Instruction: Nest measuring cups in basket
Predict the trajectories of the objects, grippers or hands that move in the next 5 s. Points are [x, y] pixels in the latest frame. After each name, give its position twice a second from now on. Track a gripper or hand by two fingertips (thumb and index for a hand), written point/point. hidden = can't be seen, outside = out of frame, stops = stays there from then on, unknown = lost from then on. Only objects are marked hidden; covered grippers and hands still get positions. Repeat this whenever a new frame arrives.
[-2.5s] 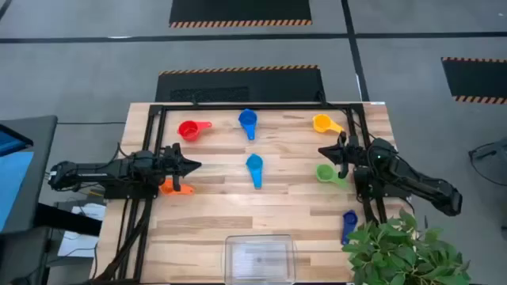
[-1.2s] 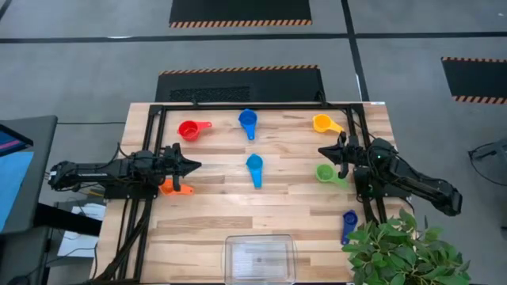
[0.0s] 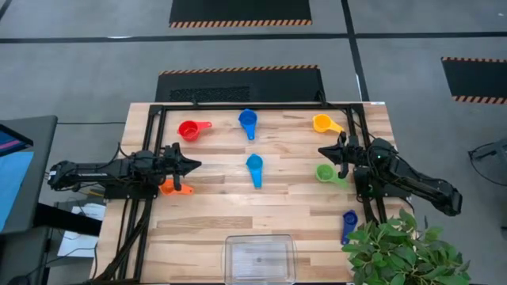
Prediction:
red measuring cup: [193, 130] [193, 130] [193, 130] [193, 130] [193, 130] hidden hidden hidden [193, 130] [193, 131] [213, 138]
robot's left gripper: [202, 163]/[202, 163] [199, 151]/[199, 151] [201, 155]/[201, 155] [190, 141]/[190, 141] [206, 140]/[206, 140] [206, 120]/[206, 120] [203, 135]/[203, 135] [199, 144]/[201, 146] [193, 133]/[199, 137] [195, 140]/[199, 144] [211, 150]/[211, 150]
robot's right gripper: [318, 151]/[318, 150] [318, 150]/[318, 149] [319, 149]/[319, 148] [331, 135]/[330, 134] [340, 133]/[339, 132] [337, 135]/[336, 134] [329, 138]/[329, 137] [324, 141]/[324, 140] stops

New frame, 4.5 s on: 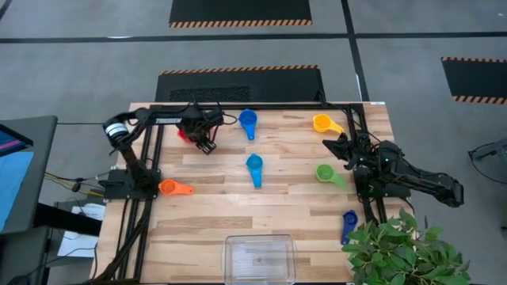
red measuring cup: [193, 131] [213, 138] [246, 151] [268, 191] [269, 240] [275, 254] [266, 255] [267, 260] [258, 253] [257, 255] [257, 257]
robot's left gripper: [195, 140]/[199, 144] [211, 150]/[211, 150] [250, 161]/[250, 161] [269, 208]/[269, 208] [269, 254]/[269, 254] [276, 273]/[276, 273] [268, 273]/[268, 273] [263, 268]/[266, 272] [264, 265]/[268, 270] [266, 212]/[269, 218] [249, 136]/[249, 142]
robot's right gripper: [323, 142]/[323, 141] [323, 142]/[323, 141] [323, 142]/[323, 141] [321, 147]/[321, 146] [321, 149]/[320, 148] [320, 153]/[320, 153] [320, 156]/[319, 155] [320, 156]/[319, 155] [319, 157]/[319, 156] [334, 163]/[333, 162] [336, 155]/[335, 155]

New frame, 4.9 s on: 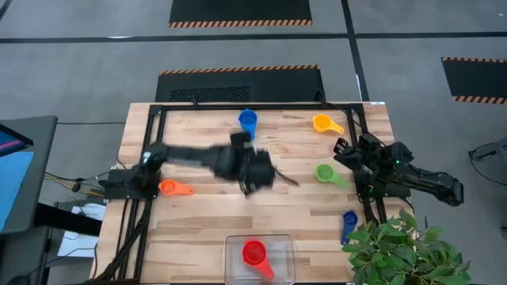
robot's left gripper: [250, 149]/[251, 155] [239, 113]/[238, 118] [222, 100]/[223, 103] [225, 111]/[226, 114] [219, 109]/[220, 113] [206, 130]/[208, 134] [199, 130]/[202, 134] [200, 126]/[203, 131] [226, 111]/[228, 115] [239, 111]/[240, 115] [232, 111]/[232, 111]
robot's right gripper: [336, 158]/[335, 157] [335, 143]/[334, 142] [337, 124]/[337, 123] [295, 84]/[296, 83] [256, 90]/[256, 89] [253, 103]/[253, 102] [245, 107]/[245, 107] [248, 110]/[248, 109] [259, 101]/[259, 99] [325, 94]/[327, 93] [341, 115]/[342, 114]

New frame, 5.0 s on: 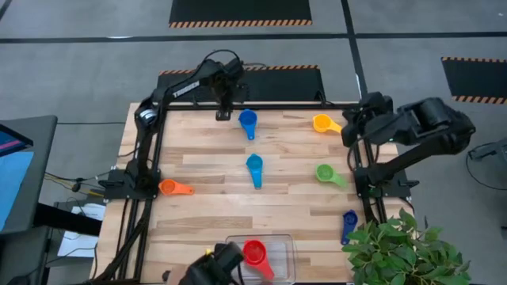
human hand: [204, 277]/[195, 264] [215, 273]/[206, 259] [221, 276]/[212, 263] [232, 280]/[223, 268] [232, 281]/[223, 269] [218, 269]/[208, 254] [220, 265]/[208, 250] [227, 268]/[215, 253] [242, 277]/[231, 263] outside outside
robot's left gripper: [232, 111]/[232, 111] [238, 115]/[238, 115] [245, 117]/[245, 117] [247, 118]/[247, 118] [242, 119]/[242, 119] [230, 111]/[230, 111] [242, 99]/[242, 99] [250, 105]/[250, 105] [264, 101]/[264, 101] [255, 104]/[255, 104] [250, 114]/[250, 114]

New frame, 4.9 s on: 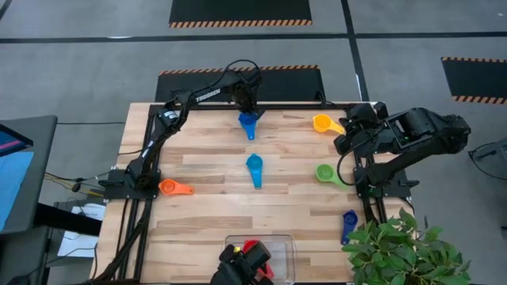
red measuring cup: [257, 257] [255, 258] [255, 258] [255, 258] [255, 258] [255, 258] [255, 258] [253, 241] [256, 218] [259, 214] [258, 213]
clear plastic basket: [260, 260] [257, 260] [257, 260] [257, 260] [257, 260] [257, 260] [257, 260] [254, 240] [258, 216] [260, 213] [259, 212]
robot's left gripper: [250, 114]/[250, 114] [250, 115]/[250, 115] [240, 128]/[240, 128] [240, 179]/[240, 179] [248, 245]/[248, 245] [257, 247]/[257, 247] [259, 244]/[259, 244] [262, 221]/[262, 221] [267, 199]/[267, 199] [271, 196]/[271, 196] [240, 116]/[240, 116]
robot's right gripper: [338, 120]/[339, 119] [338, 120]/[339, 119] [338, 120]/[340, 119] [329, 138]/[329, 136] [322, 157]/[322, 156] stops

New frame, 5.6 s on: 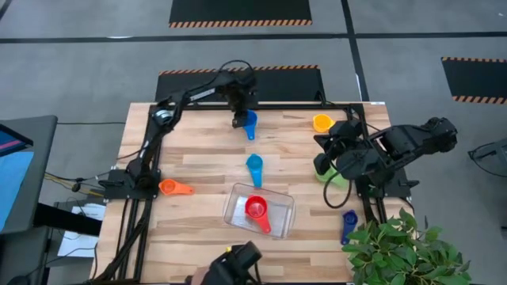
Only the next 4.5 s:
blue measuring cup: [248, 123] [245, 124] [240, 126] [234, 127] [231, 132] [219, 150] [210, 166] [209, 168] stops
human hand: [227, 277]/[218, 265] [222, 274]/[216, 265] [219, 277]/[213, 269] [217, 280]/[211, 273] outside outside outside outside outside outside
robot's left gripper: [247, 120]/[247, 120] [235, 125]/[235, 125] [229, 133]/[229, 133] [237, 117]/[237, 117] [230, 129]/[230, 129] [218, 152]/[218, 152] [209, 172]/[209, 172] [195, 153]/[195, 154] [196, 157]/[199, 162] [199, 163]/[203, 168]
robot's right gripper: [313, 138]/[314, 137] [315, 139]/[316, 138] [315, 146]/[316, 144] [316, 154]/[317, 153] [316, 153]/[317, 152] [316, 153]/[317, 152] [316, 153]/[317, 152] [315, 149]/[316, 148] [325, 141]/[326, 140] [326, 141]/[327, 140]

